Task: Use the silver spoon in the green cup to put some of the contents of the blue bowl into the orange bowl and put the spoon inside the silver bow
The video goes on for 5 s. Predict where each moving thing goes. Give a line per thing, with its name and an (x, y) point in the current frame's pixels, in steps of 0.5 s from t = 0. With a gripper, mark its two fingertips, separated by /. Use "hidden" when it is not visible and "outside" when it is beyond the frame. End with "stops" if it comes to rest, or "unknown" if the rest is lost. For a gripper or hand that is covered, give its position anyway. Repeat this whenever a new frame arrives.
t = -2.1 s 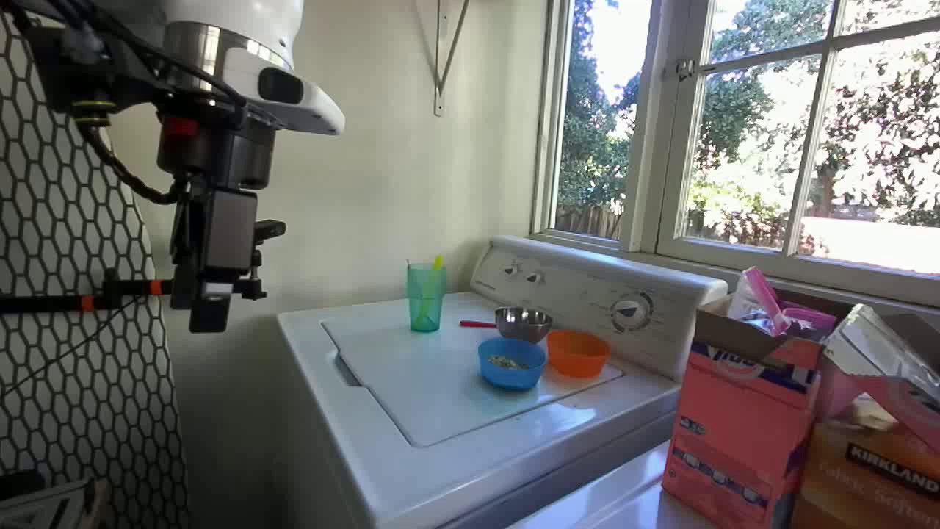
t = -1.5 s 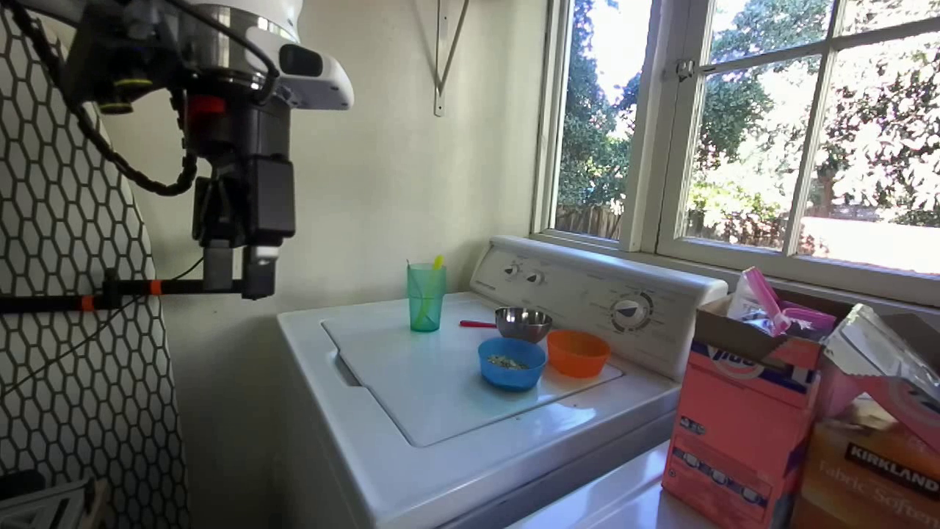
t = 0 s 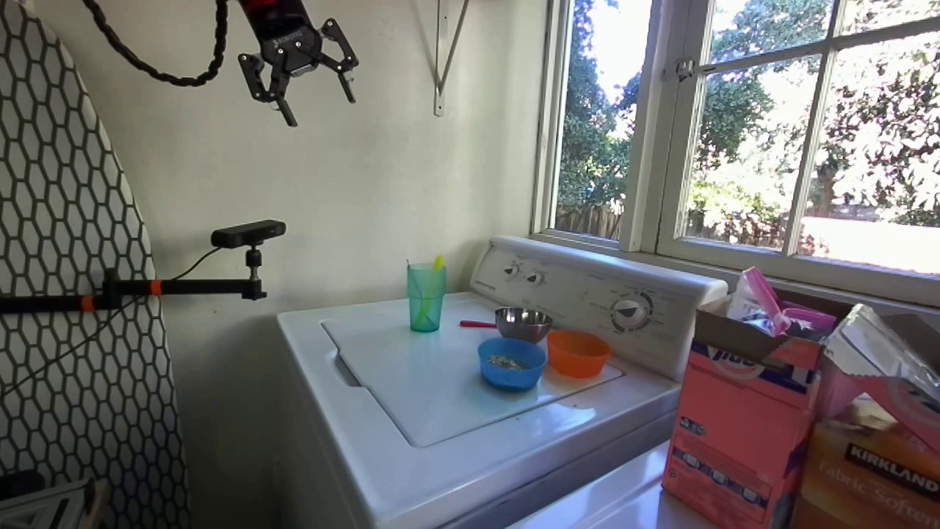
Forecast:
gripper: (352, 104)/(297, 126) (368, 109)/(316, 130) (398, 153)/(351, 161) (403, 179)/(361, 182) (409, 193)/(367, 197) (421, 232)/(381, 233) (430, 259)/(393, 258) (424, 261)/(389, 258) (422, 266)/(387, 262) (425, 269)/(391, 265) (421, 271)/(395, 268)

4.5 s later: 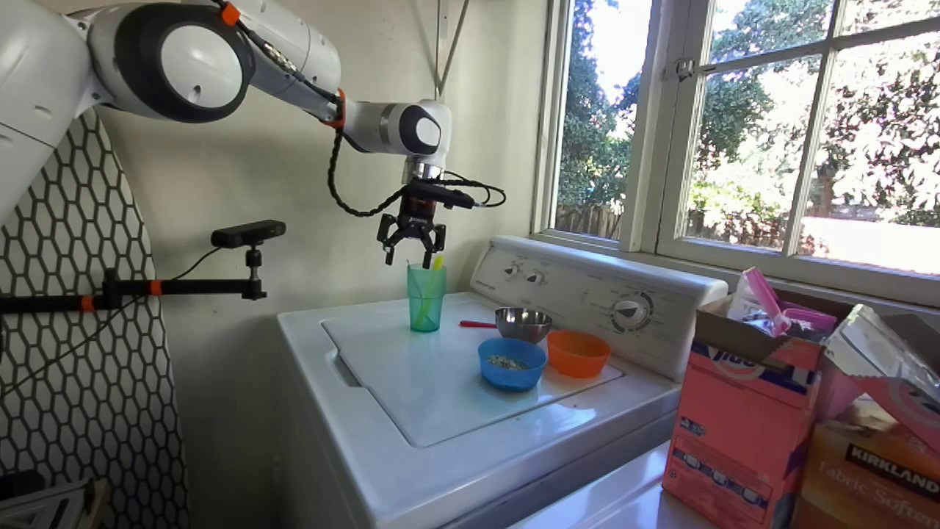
silver spoon: (420, 298) (420, 298) (420, 298) (415, 297) (409, 293) (413, 280) (413, 256) (415, 238) (427, 243) (447, 254) (486, 284)
yellow-green plastic utensil: (429, 292) (428, 292) (428, 292) (423, 292) (414, 292) (412, 293) (416, 293) (418, 294) (413, 294) stops
gripper: (425, 268)/(391, 265) (421, 271)/(395, 268) (419, 269)/(396, 266) (410, 266)/(405, 266) (409, 262)/(407, 262) (415, 247)/(413, 247) (413, 223)/(411, 223) (407, 196)/(405, 196) (414, 202)/(412, 202) (439, 209)/(437, 210) (485, 249)/(483, 249)

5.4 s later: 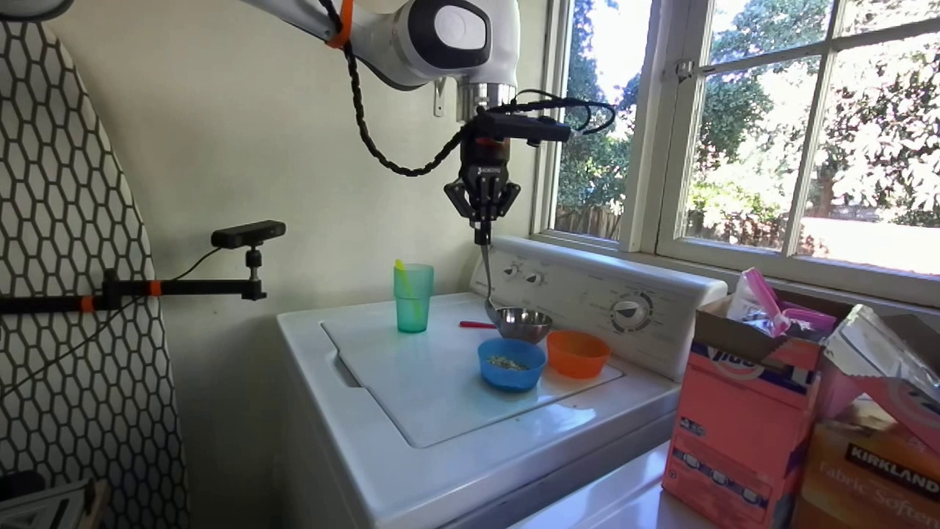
silver spoon: (489, 288) (487, 286) (486, 280) (492, 281) (495, 294) (481, 305) (463, 303) (449, 299) (455, 303) (464, 304) (474, 307)
gripper: (484, 244)/(481, 244) (484, 237)/(482, 237) (475, 235)/(472, 236) (479, 231)/(476, 231) (485, 247)/(482, 247) (472, 252)/(470, 252) (446, 278)/(443, 278) (424, 256)/(422, 257) (434, 256)/(432, 257) (441, 265)/(439, 266) (457, 266)/(454, 267)

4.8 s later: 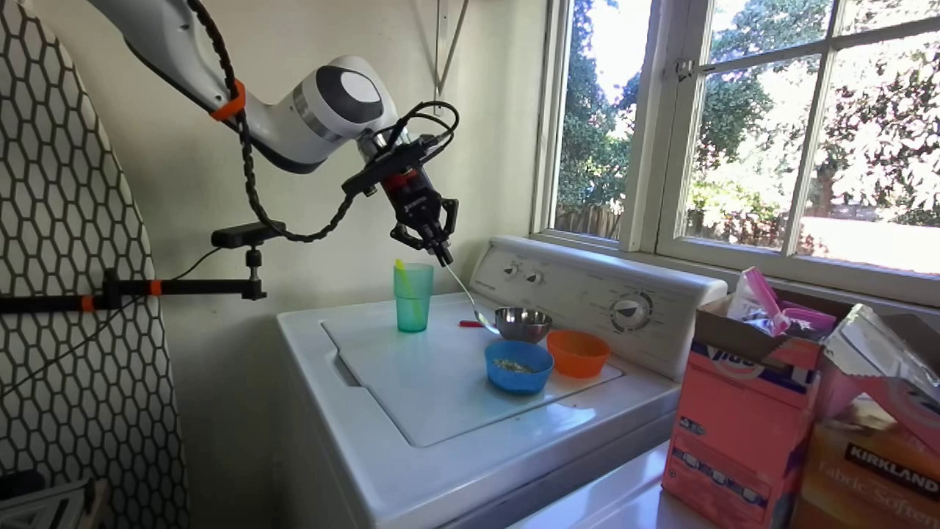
silver spoon: (472, 303) (477, 313) (482, 323) (482, 330) (478, 335) (475, 338) (480, 341) stops
blue bowl: (519, 366) (516, 362) (514, 357) (510, 359) (506, 363) stops
gripper: (449, 263)/(447, 264) (465, 276)/(463, 276) (470, 290)/(467, 290) (471, 292)/(469, 292) (464, 295)/(462, 295) (464, 303)/(461, 303) (467, 307)/(465, 307) (473, 303)/(470, 304) (474, 308)/(472, 309) (468, 307)/(466, 308) (466, 304)/(463, 305)

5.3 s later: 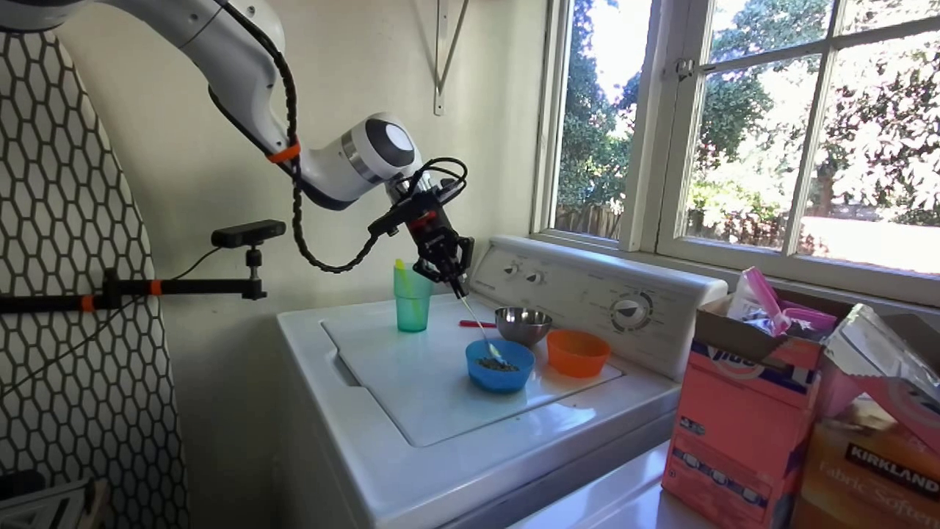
silver spoon: (483, 335) (479, 332) (489, 336) (507, 341) (504, 343) (500, 345) (502, 339) (507, 318) (508, 311) (518, 298) (536, 288)
blue bowl: (499, 364) (497, 359) (498, 359) (517, 363) stops
gripper: (465, 296)/(463, 297) (461, 296)/(459, 296) (473, 300)/(471, 301) (492, 309)/(490, 310) (490, 313)/(488, 315) (480, 312)/(479, 314) (477, 305)/(476, 306) (483, 290)/(482, 292) (486, 283)/(485, 285) (492, 271)/(491, 273) (504, 262)/(503, 264)

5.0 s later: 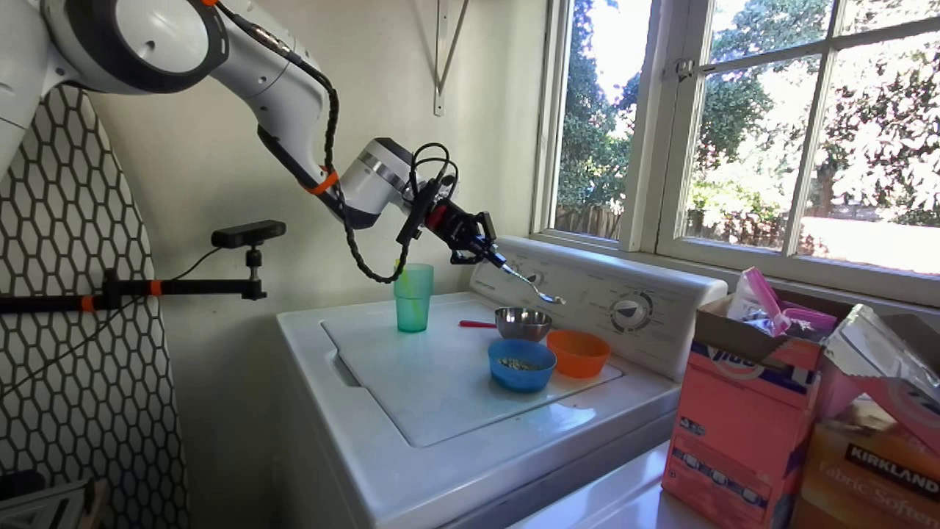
silver spoon: (536, 288) (547, 295) (545, 306) (543, 318) (542, 317) (541, 315) (544, 314) (549, 313) (554, 312) (556, 293) (535, 280)
gripper: (504, 262)/(503, 264) (516, 268)/(515, 269) (516, 282)/(515, 283) (516, 288)/(514, 289) (524, 281)/(522, 282) (523, 276)/(521, 277) (533, 279)/(531, 280) (549, 273)/(547, 273) (544, 279)/(543, 279) (545, 258)/(544, 258) (511, 243)/(510, 244)

